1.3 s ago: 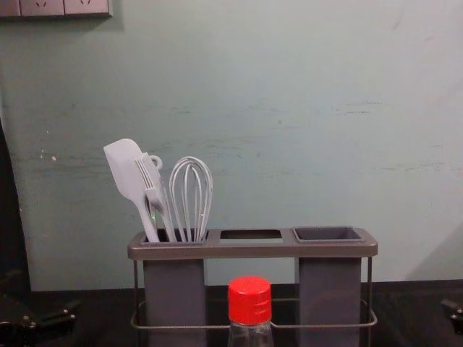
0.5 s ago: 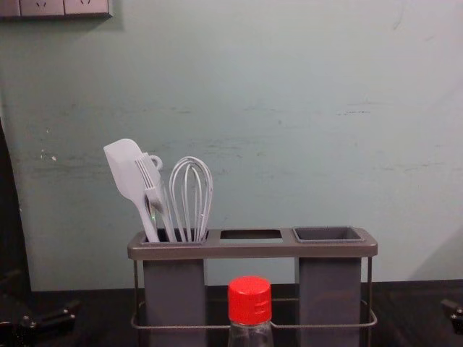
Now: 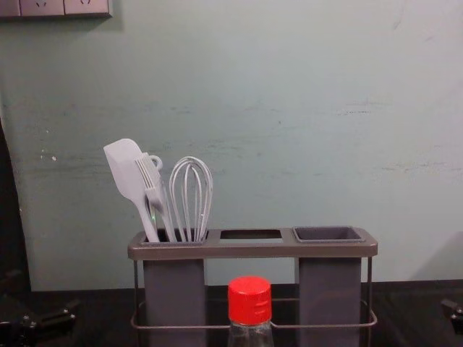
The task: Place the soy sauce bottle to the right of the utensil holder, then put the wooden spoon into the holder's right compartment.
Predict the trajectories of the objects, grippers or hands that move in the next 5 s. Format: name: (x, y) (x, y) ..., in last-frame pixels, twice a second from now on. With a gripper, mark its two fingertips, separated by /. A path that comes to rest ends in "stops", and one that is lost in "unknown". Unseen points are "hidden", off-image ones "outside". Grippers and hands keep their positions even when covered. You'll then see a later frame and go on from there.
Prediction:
robot's right gripper: (449, 309)/outside outside outside outside outside outside outside outside outside outside outside

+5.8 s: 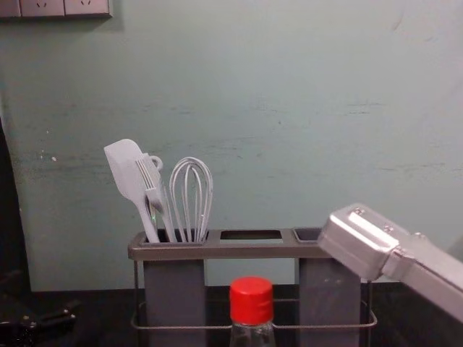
wooden spoon: hidden hidden hidden (454, 330) (456, 297) (458, 264) (439, 210) (420, 157) (398, 112) (364, 100) (333, 107)
robot's right gripper: outside outside outside outside (443, 289)/outside (442, 293)/outside (423, 266)/outside (356, 119)/(407, 85) (331, 31)/(385, 4) (314, 8)/outside (289, 40)/(333, 32)

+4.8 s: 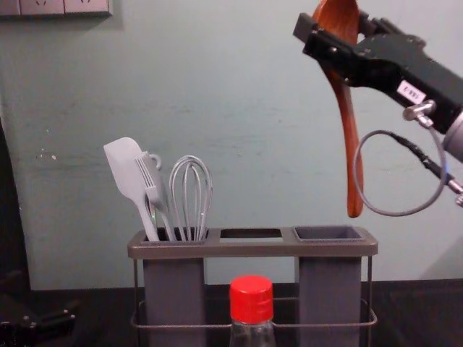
wooden spoon: (344, 98) (320, 126) (312, 172) (305, 196) (297, 219) (305, 227) (309, 231) stops
robot's right gripper: (299, 28)/(345, 19) (279, 57)/(323, 50) (276, 111)/(320, 102) (278, 138)/(322, 127) (277, 133)/(330, 120) (297, 92)/(352, 80) (308, 105)/(374, 83) (332, 134)/(409, 105) (324, 245)/(401, 208) (264, 328)/(337, 277) (222, 321)/(290, 277)

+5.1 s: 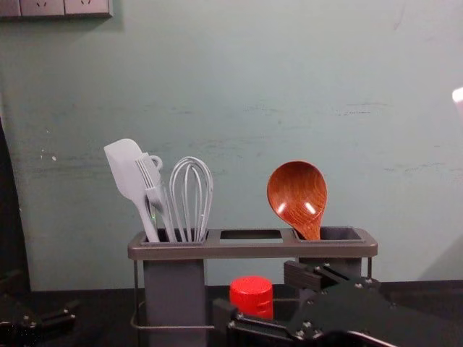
soy sauce bottle with red cap: (252, 318) (252, 318) (252, 318) (274, 313) (296, 308) (375, 303) (454, 299) hidden (447, 289) (428, 287) (416, 289)
robot's right gripper: (220, 317)/(287, 274) (199, 307)/(268, 271) (197, 309)/(244, 285) (214, 299)/(241, 285) (255, 272)/(281, 260) (341, 243)/(364, 232) (436, 232)/(456, 221) outside (422, 218)/(439, 211) (393, 219)/(411, 213) (385, 223)/(404, 218)

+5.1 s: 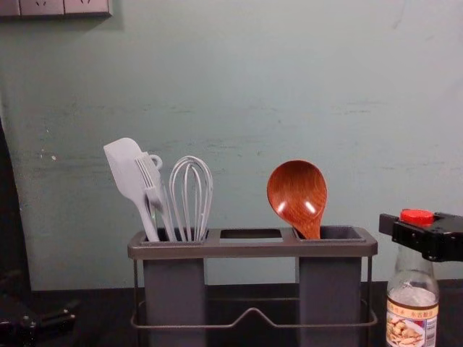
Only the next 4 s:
robot's right gripper: (385, 224)/(403, 219) (385, 227)/(403, 222) (382, 229)/(407, 222) (389, 204)/(436, 193) (430, 142)/outside outside outside outside outside

